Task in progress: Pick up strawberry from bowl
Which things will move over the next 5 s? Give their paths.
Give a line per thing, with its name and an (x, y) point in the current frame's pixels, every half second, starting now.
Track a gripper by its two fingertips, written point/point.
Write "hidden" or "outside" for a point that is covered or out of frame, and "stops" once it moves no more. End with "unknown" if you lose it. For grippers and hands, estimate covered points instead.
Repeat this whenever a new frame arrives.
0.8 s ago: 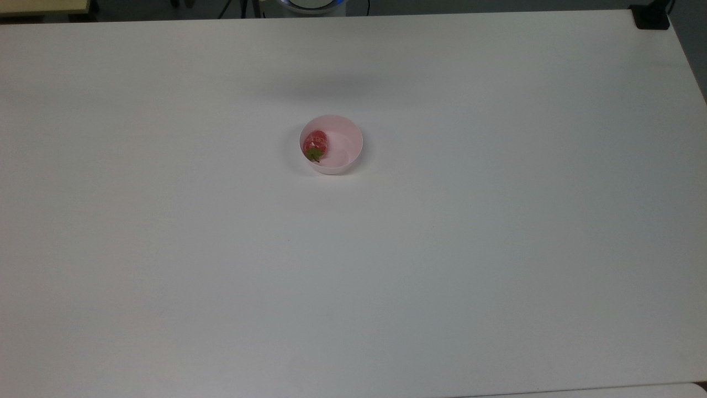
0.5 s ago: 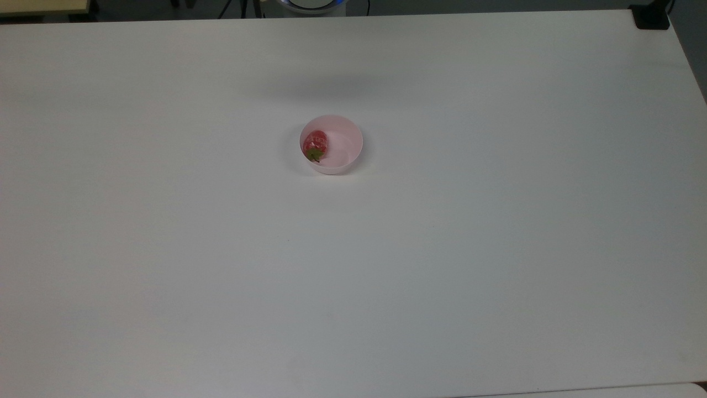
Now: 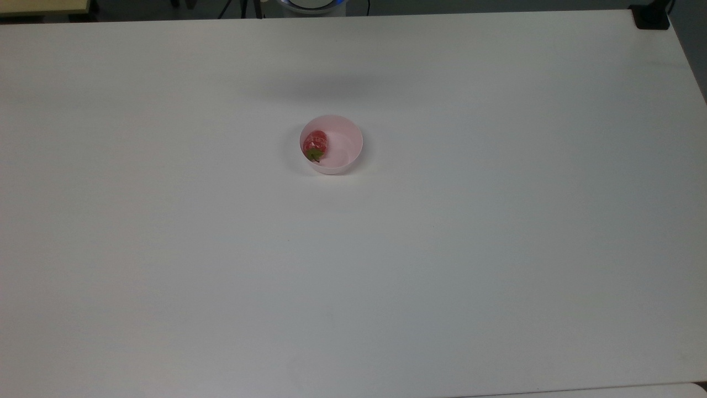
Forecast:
translucent pink bowl: (331, 145) (331, 145) (331, 145) (331, 145) (331, 145) (329, 145) (326, 146) (319, 143) stops
black two-finger gripper: outside outside (264, 96)/(319, 80) (312, 134)/(356, 130) (319, 148)/(354, 149) (310, 156)/(353, 153) (304, 159)/(347, 155) (313, 161)/(337, 157) (308, 158)/(334, 158) (306, 134)/(333, 146) (306, 128)/(329, 150)

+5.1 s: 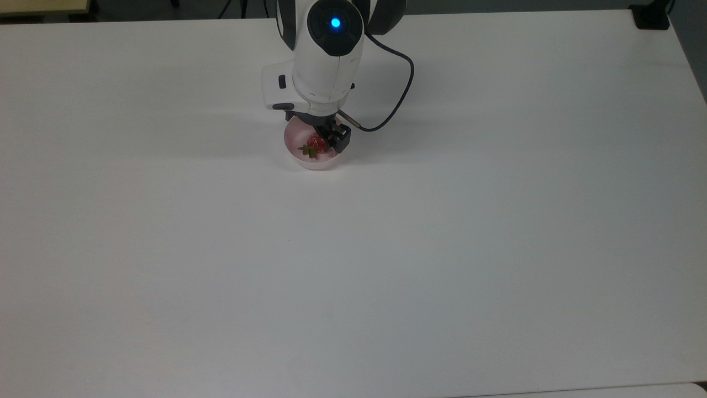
red strawberry: (316, 144) (317, 144) (327, 146) (325, 142) (320, 141) (307, 135) (247, 103) (183, 91) (163, 99) (167, 102) (169, 101)
black two-finger gripper: (306, 127)/(328, 151) (308, 133)/(330, 159) (318, 133)/(340, 159) (315, 139)/(335, 150) (310, 139)/(331, 149) (298, 135)/(317, 147) (236, 106)/(260, 112) (172, 95)/(197, 99) (144, 99)/(176, 103) (134, 93)/(179, 98) (129, 72)/(184, 78)

